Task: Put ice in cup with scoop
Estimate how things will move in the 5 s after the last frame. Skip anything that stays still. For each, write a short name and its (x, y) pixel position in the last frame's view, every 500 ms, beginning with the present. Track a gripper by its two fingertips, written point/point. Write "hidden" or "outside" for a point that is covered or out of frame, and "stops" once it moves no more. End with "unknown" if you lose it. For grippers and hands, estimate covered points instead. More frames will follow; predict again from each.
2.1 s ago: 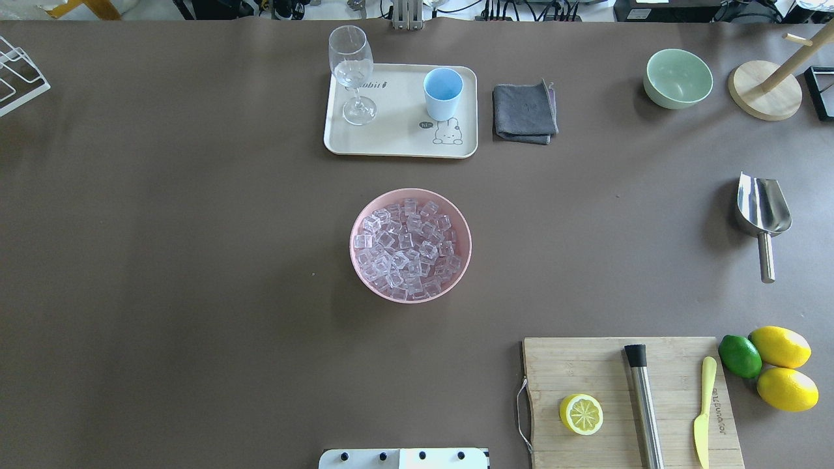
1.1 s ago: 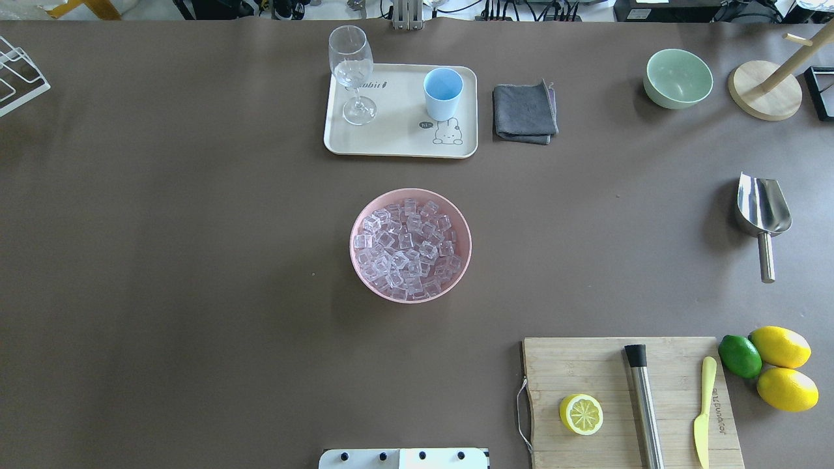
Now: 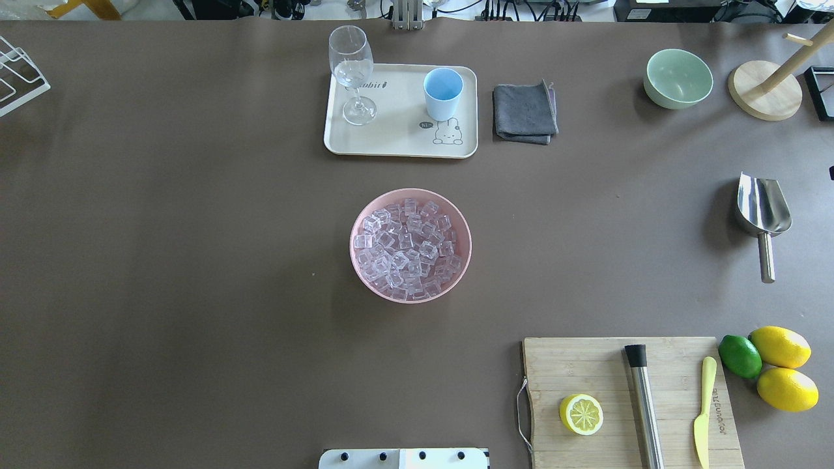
metal scoop: (764, 219) (764, 219) (764, 219) (764, 219) (764, 219) (764, 219) (763, 218) (762, 215) (762, 197) (747, 174) (722, 146)
robot's left gripper: outside outside outside outside outside outside/(28, 201) (117, 188)/(141, 215) (213, 230)/(224, 267) (261, 237)/(266, 278) (280, 227)/(281, 270) (311, 234)/(311, 280)
robot's right gripper: outside (808, 191)/outside (786, 216)/outside (754, 241)/(805, 256) (744, 257)/(795, 269) (741, 260)/(792, 270) (749, 264)/(775, 269) (752, 261)/(764, 263) (760, 250)/(773, 251) (750, 229)/(763, 228) (737, 206)/(748, 202)

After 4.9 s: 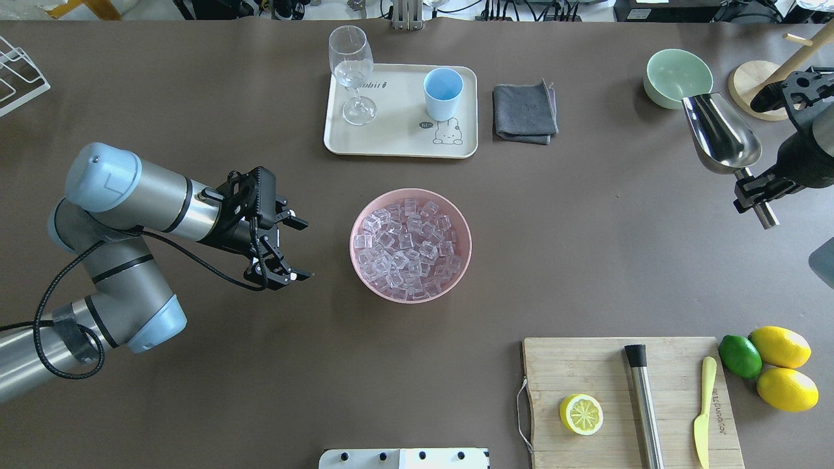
metal scoop: (727, 147) (698, 151) (636, 188) (611, 215) (596, 227) (581, 227) (551, 223) (545, 216) (539, 210) (511, 214) (491, 231)
robot's left gripper: (306, 231)/(305, 276) (322, 235)/(320, 280) (333, 233)/(333, 277) (347, 239)/(348, 283) (354, 241)/(356, 286) stops
robot's right gripper: (738, 211)/(750, 208) (727, 206)/(737, 200) (688, 231)/(695, 219) (659, 247)/(663, 234) (663, 252)/(664, 239) (654, 248)/(654, 234) (624, 230)/(622, 217) (602, 213)/(600, 200) (577, 201)/(575, 189) (550, 205)/(549, 193) (551, 222)/(549, 210)

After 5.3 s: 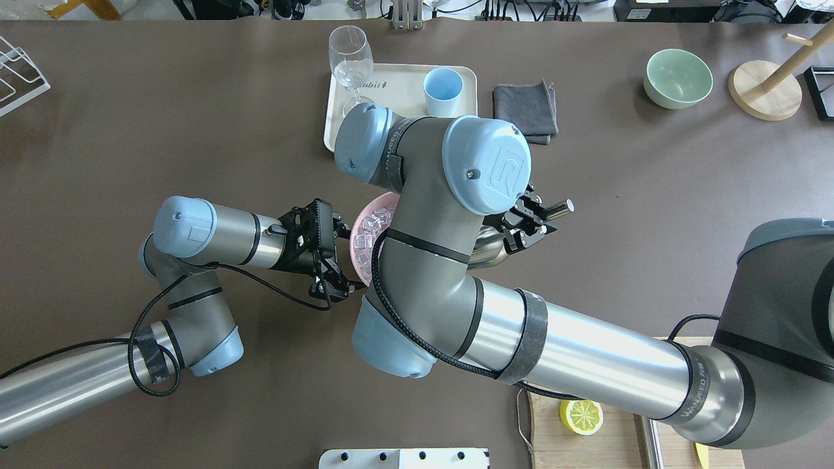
metal scoop: (489, 240) (480, 244) (456, 241) (445, 238) (440, 233) (441, 224) (440, 217) (440, 208) (470, 189) (516, 164) (534, 153)
clear ice cubes: hidden hidden hidden hidden (403, 226) (409, 216) (411, 207) (419, 202) (453, 186) (501, 164) (520, 152)
robot's left gripper: (359, 241)/(362, 286) (359, 242)/(362, 286) (359, 242)/(362, 287) (358, 242)/(361, 287) (358, 241)/(362, 285) (358, 225)/(366, 267) (353, 215)/(361, 257) (354, 217)/(362, 259) (350, 231)/(355, 272) (341, 239)/(344, 280) (308, 225)/(315, 267)
robot's right gripper: (551, 229)/(548, 217) (539, 235)/(537, 223) (520, 232)/(519, 221) (514, 238)/(514, 226) (514, 245)/(515, 233) (508, 243)/(510, 232) (504, 242)/(507, 230) (499, 240)/(503, 228) (510, 227)/(515, 215) (548, 219)/(555, 210) (575, 200)/(584, 192)

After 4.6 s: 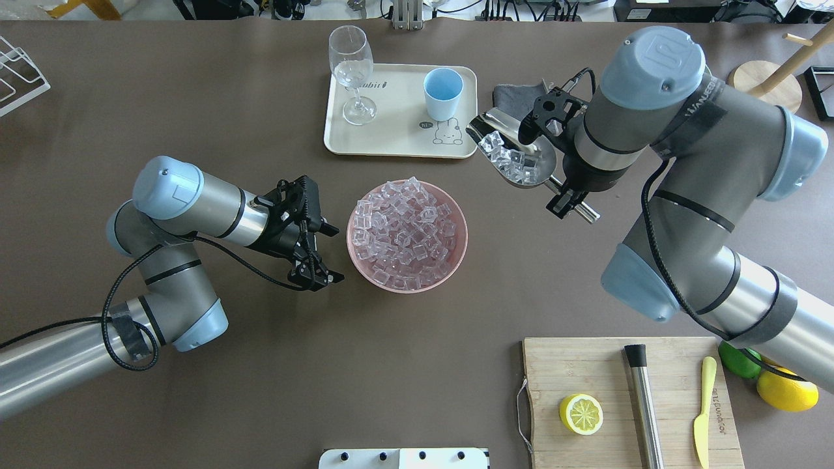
metal scoop: (525, 159) (536, 152) hidden hidden hidden hidden hidden hidden hidden (706, 100) (718, 117)
clear ice cubes: (511, 159) (522, 150) hidden hidden hidden (442, 86) stops
robot's left gripper: (336, 237)/(339, 279) (299, 221)/(307, 262) (246, 215)/(263, 252) (183, 190)/(210, 227) (156, 174)/(178, 216) (128, 174)/(151, 215) (39, 172)/(70, 208) outside outside outside outside
robot's right gripper: (557, 215)/(564, 206) (576, 194)/(585, 186) (566, 150)/(575, 142) (561, 124)/(569, 115) (558, 112)/(565, 104) (556, 104)/(562, 95) (554, 96)/(560, 87) (560, 92)/(566, 82) (650, 89)/(658, 80) (736, 158)/(748, 151) (727, 202)/(740, 200)

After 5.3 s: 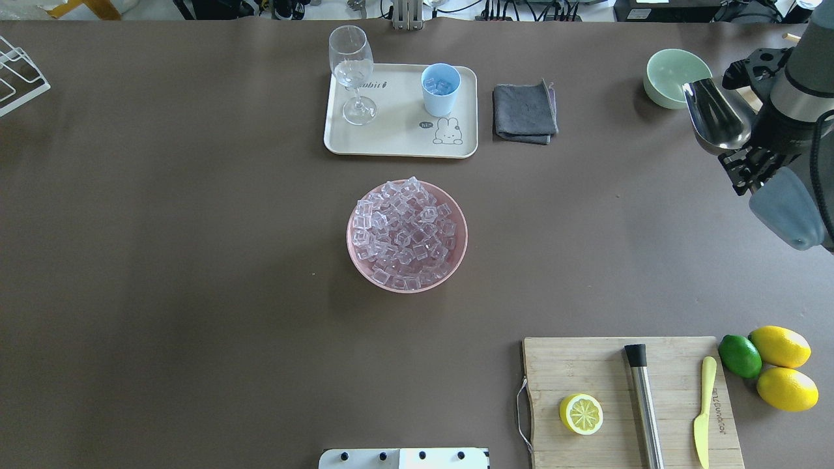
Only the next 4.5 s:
metal scoop: (725, 126) (684, 187) (680, 196) (686, 208) (685, 216) stops
robot's right gripper: (697, 226)/(709, 225) (684, 244)/(695, 243) (683, 256)/(695, 256) (686, 265)/(699, 265) (673, 252)/(719, 253) (720, 184)/(774, 192) outside outside outside outside

